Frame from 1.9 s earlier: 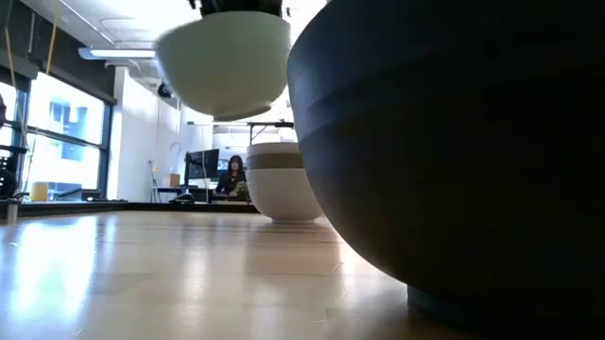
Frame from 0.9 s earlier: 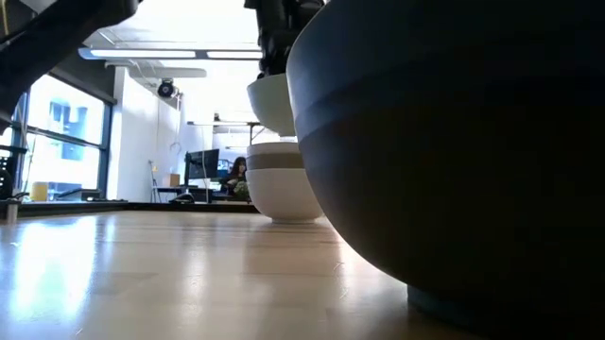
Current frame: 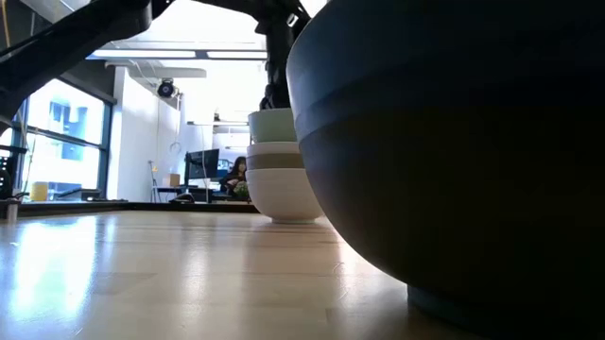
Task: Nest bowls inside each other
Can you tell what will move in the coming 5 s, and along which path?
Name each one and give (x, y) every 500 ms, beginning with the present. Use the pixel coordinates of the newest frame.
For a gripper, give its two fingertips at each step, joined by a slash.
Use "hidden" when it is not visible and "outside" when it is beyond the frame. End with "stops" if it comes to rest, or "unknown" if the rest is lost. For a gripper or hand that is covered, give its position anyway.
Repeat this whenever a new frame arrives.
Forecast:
pale green bowl: (296, 135) (297, 151) (298, 160) stops
robot's left gripper: (282, 136)/(282, 136) (285, 147)/(285, 147) (286, 157)/(286, 157) (288, 140)/(292, 136) (285, 75)/(286, 64) (279, 28)/(276, 14) outside outside outside outside outside
robot's right gripper: outside outside outside outside outside outside outside (454, 37)/(447, 61) (438, 119)/(427, 123) (409, 128)/(397, 131) (395, 123)/(379, 133)

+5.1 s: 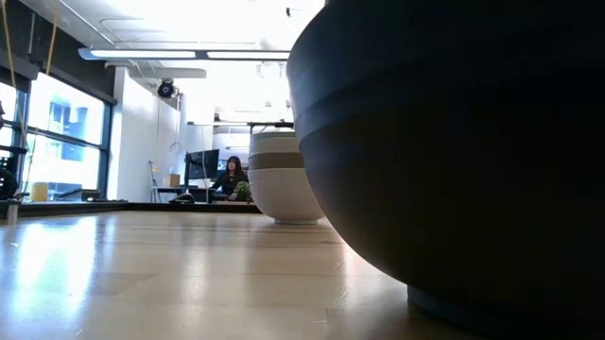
black bowl: (492, 142) (492, 142) (470, 142) (416, 142) (252, 87) (268, 47) (273, 71) (281, 90) (292, 100) (303, 110) (297, 135)
robot's right gripper: (386, 123)/(371, 134) (367, 183)/(352, 186) (361, 224)/(348, 223) (347, 222)/(347, 222) (288, 181)/(288, 181) (296, 112)/(296, 112) (305, 107)/(305, 107) (315, 115)/(315, 115) (332, 116)/(332, 116) (336, 124)/(336, 124) (327, 144)/(327, 144)

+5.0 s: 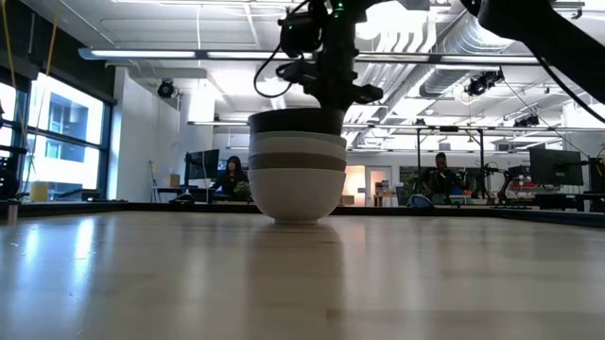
pale green bowl: (298, 160) (296, 159) (292, 157) (284, 154) stops
black bowl: (297, 135) (294, 138) (291, 139) (285, 140) stops
white bowl: (297, 195) (295, 195) (291, 195) (283, 195) stops
brown bowl: (297, 179) (295, 179) (291, 179) (283, 179) stops
light grey bowl: (298, 166) (296, 166) (292, 166) (284, 165) stops
robot's right gripper: (327, 144)/(327, 144) (324, 145)/(324, 145) (323, 145)/(323, 145) (324, 157)/(324, 157) (314, 154)/(323, 156) (320, 124)/(334, 129) (345, 26)/(354, 41) outside outside outside outside

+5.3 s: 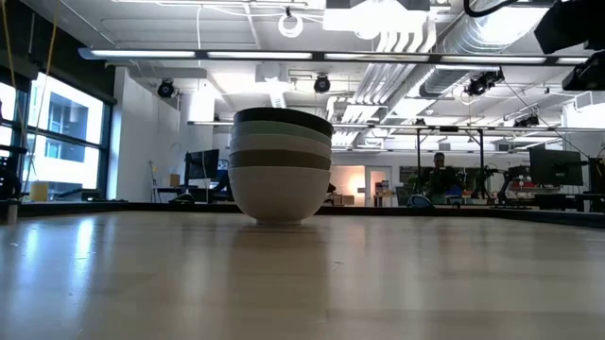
peach bowl: hidden hidden hidden hidden hidden (603, 186) (598, 176) (536, 116) (446, 41) (383, 34) (325, 49)
robot's right gripper: outside outside/(603, 178) outside outside/(599, 204) outside/(591, 221) (603, 227)/(602, 227) outside (511, 168)/(511, 168) (452, 97)/(452, 97) (395, 67)/(395, 67) (344, 84)/(344, 84)

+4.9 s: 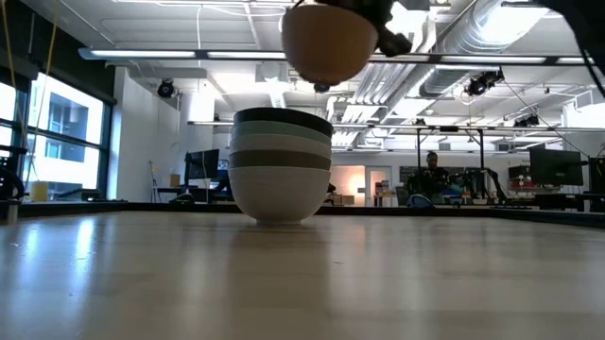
peach bowl: (329, 44) (311, 65) (302, 77) (288, 94) (282, 107) (280, 116) (279, 125) stops
robot's right gripper: (353, 80)/(353, 80) (338, 99)/(338, 99) (324, 107)/(324, 107) (316, 127)/(316, 127) (315, 133)/(315, 133) (318, 149)/(318, 149) (311, 151)/(311, 151) (303, 147)/(312, 151) (298, 137)/(311, 144) (318, 108)/(330, 117) (330, 52)/(336, 66)

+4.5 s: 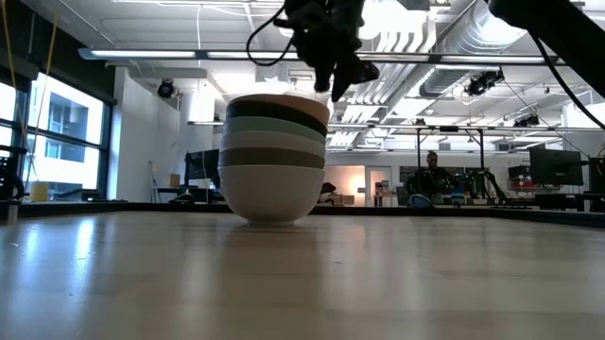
robot's left gripper: outside outside outside outside outside (395, 11)/outside (382, 18)/outside (323, 5)/outside outside outside outside
robot's right gripper: (318, 108)/(330, 117) (330, 52)/(336, 66) outside/(349, 18) outside outside outside outside outside outside outside outside

